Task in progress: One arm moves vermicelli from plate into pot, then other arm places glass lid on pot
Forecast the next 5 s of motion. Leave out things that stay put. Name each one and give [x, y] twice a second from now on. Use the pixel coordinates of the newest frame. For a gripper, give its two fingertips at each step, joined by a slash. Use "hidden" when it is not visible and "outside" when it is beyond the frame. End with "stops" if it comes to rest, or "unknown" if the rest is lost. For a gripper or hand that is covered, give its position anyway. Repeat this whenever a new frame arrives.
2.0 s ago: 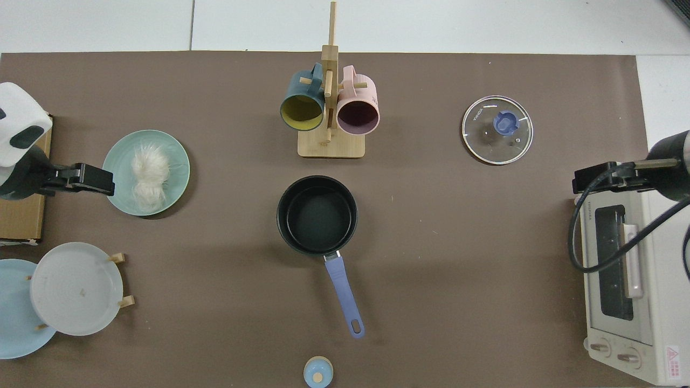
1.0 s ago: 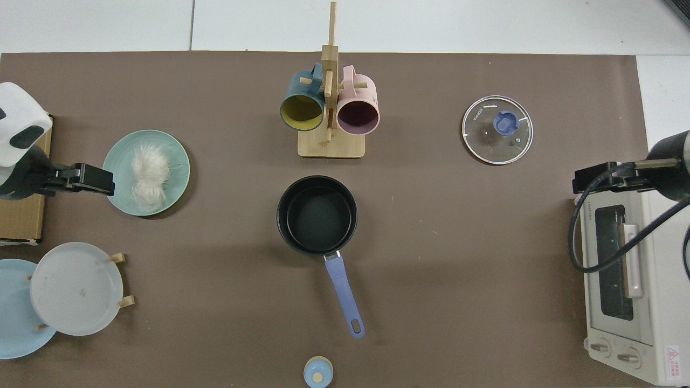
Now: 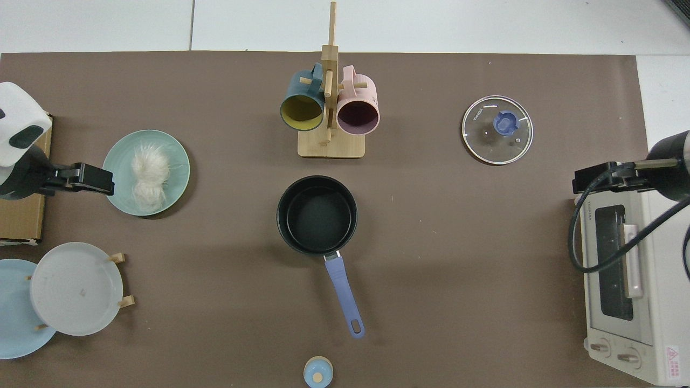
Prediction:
white vermicelli bundle: [150, 177] [150, 177] [150, 177] [150, 178] [149, 179] [145, 184] [140, 182] [173, 189] [197, 195] [262, 210] [318, 228]
robot's left gripper: [110, 189]/[54, 190] [117, 167]/[65, 169] [141, 147]/[98, 153] [161, 148]/[123, 155] [165, 155]/[137, 161] [142, 156]/[133, 158] [133, 158]/[125, 159] [160, 161]/[153, 163] [254, 182]/[247, 185] [307, 186]/[301, 189] [322, 212]/[317, 214]
robot's right gripper: [639, 187]/[580, 188] [639, 187]/[579, 188] [637, 187]/[576, 189] [657, 183]/[596, 182] [610, 124]/[558, 123] [573, 109]/[527, 109] [550, 109]/[508, 109] [526, 104]/[488, 110] [522, 105]/[486, 115] [521, 109]/[485, 118] [526, 113]/[491, 122]

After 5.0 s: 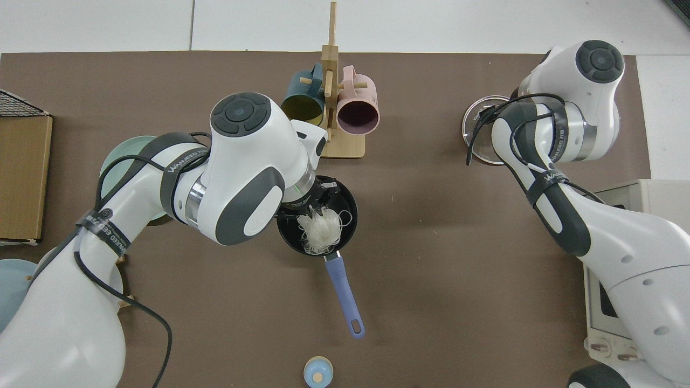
white vermicelli bundle: [321, 228] [315, 220] [313, 213] [313, 213] [313, 213] [313, 213] [313, 213] hidden hidden hidden hidden
glass lid with blue knob: [497, 130] [500, 130] [506, 130] [507, 129] [467, 144] [408, 195] [352, 215] [326, 219] [318, 220] [317, 218] hidden
robot's left gripper: [323, 212]/[317, 214] [277, 164]/[248, 174] [180, 154]/[126, 156] [103, 167]/[47, 168] [122, 199]/[67, 201] [123, 205]/[68, 205] [108, 203]/[53, 205] [115, 202]/[59, 204] [110, 201]/[55, 203] [104, 199]/[48, 201] [106, 198]/[50, 200]
robot's right gripper: [525, 114]/[492, 122] [522, 118]/[497, 123] [524, 119]/[499, 124] [538, 113]/[511, 117] [469, 142]/[438, 141] [426, 192]/[395, 189] [385, 205]/[353, 203] [342, 210]/[312, 210] [328, 220]/[299, 221] [338, 209]/[310, 213] [335, 205]/[307, 209]

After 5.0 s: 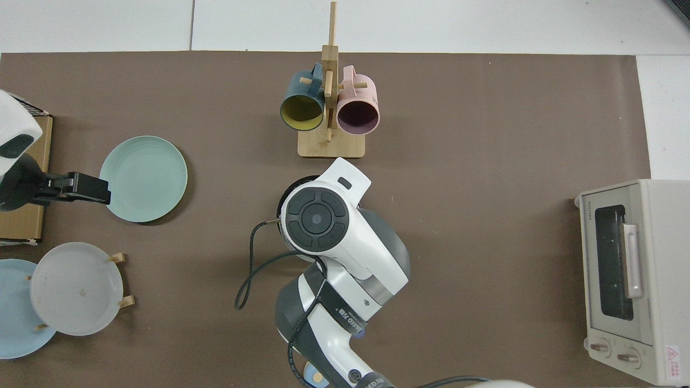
robot's right gripper: [336, 206]/[307, 209] [330, 199]/[302, 203] [330, 200]/[302, 203] [335, 206]/[306, 209] [336, 206]/[308, 210] [338, 207]/[305, 211] [347, 203]/[304, 208] [432, 158]/[379, 153] [574, 124]/[516, 115] [647, 137]/[591, 127] [640, 187]/[584, 181]

